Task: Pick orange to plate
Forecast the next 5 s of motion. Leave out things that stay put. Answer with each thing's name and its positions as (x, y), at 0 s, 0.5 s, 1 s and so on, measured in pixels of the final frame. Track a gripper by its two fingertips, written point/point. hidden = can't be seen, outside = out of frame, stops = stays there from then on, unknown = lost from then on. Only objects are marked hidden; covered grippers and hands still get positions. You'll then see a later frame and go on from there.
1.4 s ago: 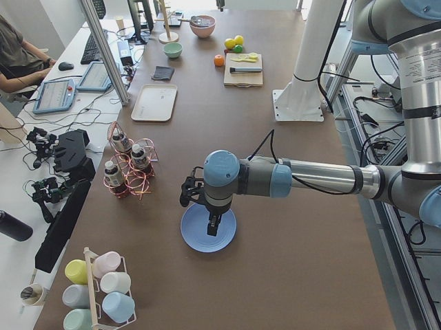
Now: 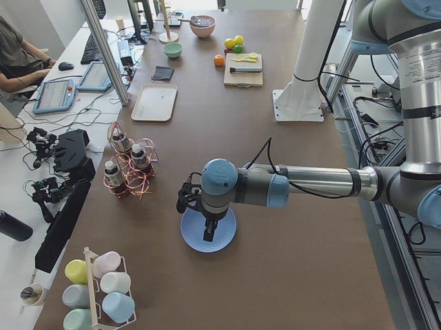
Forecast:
robot's left gripper: (209, 235)/(215, 210) (210, 233)/(215, 208) (212, 233)/(216, 208) (212, 233)/(217, 208) (211, 232)/(216, 207) (211, 234)/(216, 210) (201, 258)/(207, 234) (195, 264)/(202, 240) (195, 261)/(202, 240) (194, 258)/(200, 240) (192, 254)/(198, 237)
robot's right gripper: (222, 14)/(218, 9) (222, 14)/(218, 9) (222, 14)/(218, 9) (221, 14)/(217, 9) (221, 14)/(216, 10) (219, 17)/(215, 12) (217, 20)/(213, 15) (218, 22)/(214, 18) (219, 24)/(215, 20) stops

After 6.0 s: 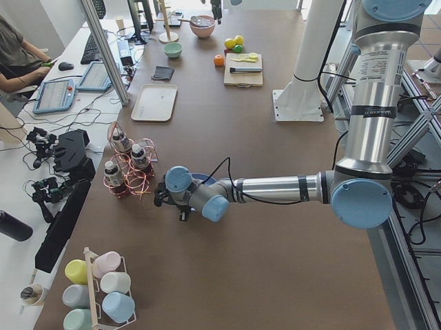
blue plate: (196, 193) (203, 156) (210, 119) (215, 102) (217, 101) stops
robot's left gripper: (189, 212)/(189, 211) (196, 161)/(196, 160) (212, 124)/(211, 123) (220, 115)/(220, 114) (222, 110)/(222, 109) (221, 116)/(221, 103) (214, 121)/(213, 106) stops
robot's right gripper: (219, 27)/(215, 22) (219, 28)/(215, 23) (219, 28)/(215, 24) (218, 29)/(213, 25) (216, 30)/(212, 26) (213, 37)/(210, 32) (213, 52)/(210, 46) (216, 60)/(213, 53) (218, 63)/(215, 56) (220, 64)/(216, 58) (219, 65)/(217, 59)

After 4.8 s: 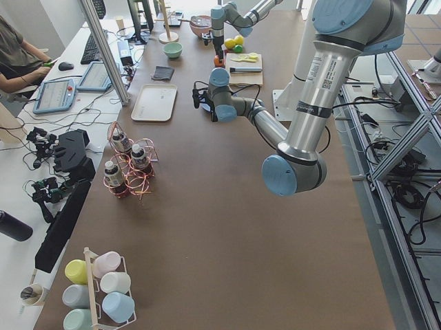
orange: (219, 60) (220, 69) (220, 78) (222, 89) (222, 92) (222, 96) stops
robot's left gripper: (212, 121)/(210, 105) (212, 120)/(210, 105) (205, 126)/(203, 110) (196, 143)/(196, 126) (195, 144)/(195, 127) (195, 144)/(195, 128) (195, 144)/(195, 128) (187, 151)/(189, 134) (173, 183)/(181, 165) (182, 213)/(191, 191) (191, 233)/(202, 210)
robot's right gripper: (219, 65)/(217, 59) (219, 65)/(216, 60) (218, 77)/(216, 72) (222, 96)/(221, 90) (220, 102)/(220, 95) (221, 103)/(220, 96) (221, 103)/(220, 94) (211, 82)/(211, 75) (202, 46)/(201, 40) (209, 20)/(206, 15) (214, 11)/(211, 7)

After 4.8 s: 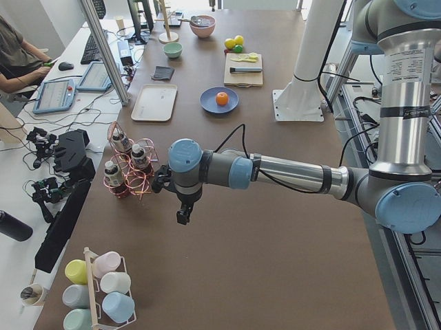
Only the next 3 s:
robot's left gripper: (187, 221)/(197, 199) (196, 244)/(206, 221) (197, 244)/(205, 221) (191, 240)/(198, 215) stops

